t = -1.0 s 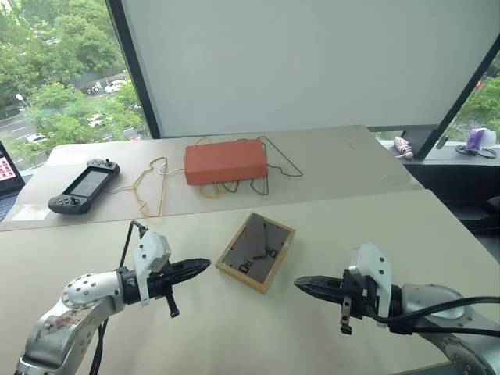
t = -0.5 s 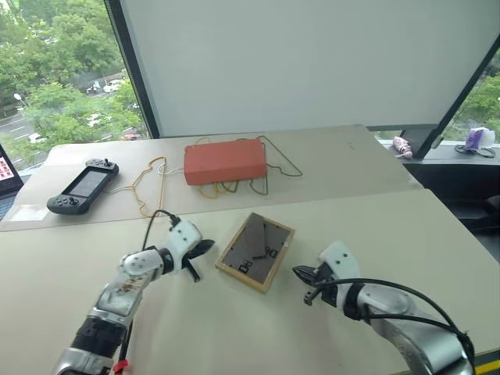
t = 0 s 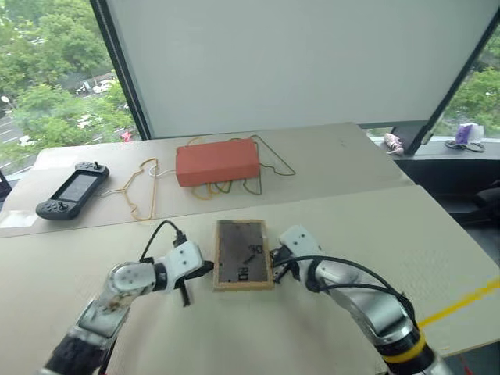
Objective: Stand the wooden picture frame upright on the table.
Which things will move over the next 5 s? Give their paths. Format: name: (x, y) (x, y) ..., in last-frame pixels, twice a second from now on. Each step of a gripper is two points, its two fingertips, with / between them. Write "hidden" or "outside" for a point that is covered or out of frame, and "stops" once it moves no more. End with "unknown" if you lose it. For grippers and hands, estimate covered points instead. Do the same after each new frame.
wooden picture frame: (243, 255) (237, 268) (231, 265) (226, 262) (221, 261) (219, 262) (219, 262) (222, 264) (224, 266) (226, 264) (229, 259)
left gripper: (214, 264)/(214, 266) (205, 277)/(205, 279) (211, 269)/(207, 282) (216, 260)/(210, 285) (219, 260)/(212, 284) (216, 271)/(214, 281) (217, 271)/(215, 282) (220, 272)/(218, 283) (223, 274)/(220, 285) (222, 271)/(220, 282) (225, 263)/(222, 278)
right gripper: (267, 255)/(267, 253) (269, 269)/(269, 267) (262, 275)/(262, 273) (255, 281)/(255, 280) (252, 283)/(252, 281) (248, 261)/(248, 260) (225, 239)/(227, 236) (205, 250)/(209, 245) (238, 261)/(245, 246) (287, 277)/(295, 249) (267, 273)/(269, 253)

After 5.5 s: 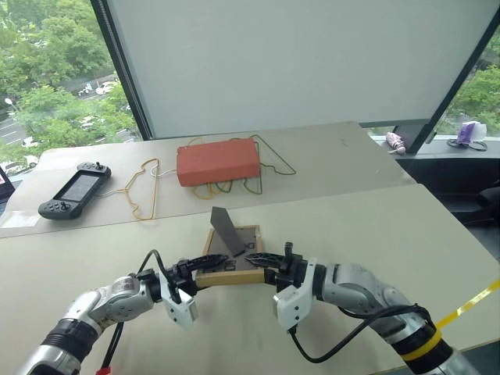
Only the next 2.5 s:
wooden picture frame: (232, 255) (259, 221) (256, 225) stops
left gripper: (228, 256)/(225, 273) (195, 227)/(214, 256) (198, 230)/(220, 259) (197, 231)/(221, 261) (186, 236)/(214, 253) (159, 251)/(190, 252)
right gripper: (247, 269)/(244, 257) (268, 227)/(269, 216) (273, 218)/(278, 213) (292, 224)/(302, 213) (312, 241)/(348, 233) (314, 250)/(351, 247)

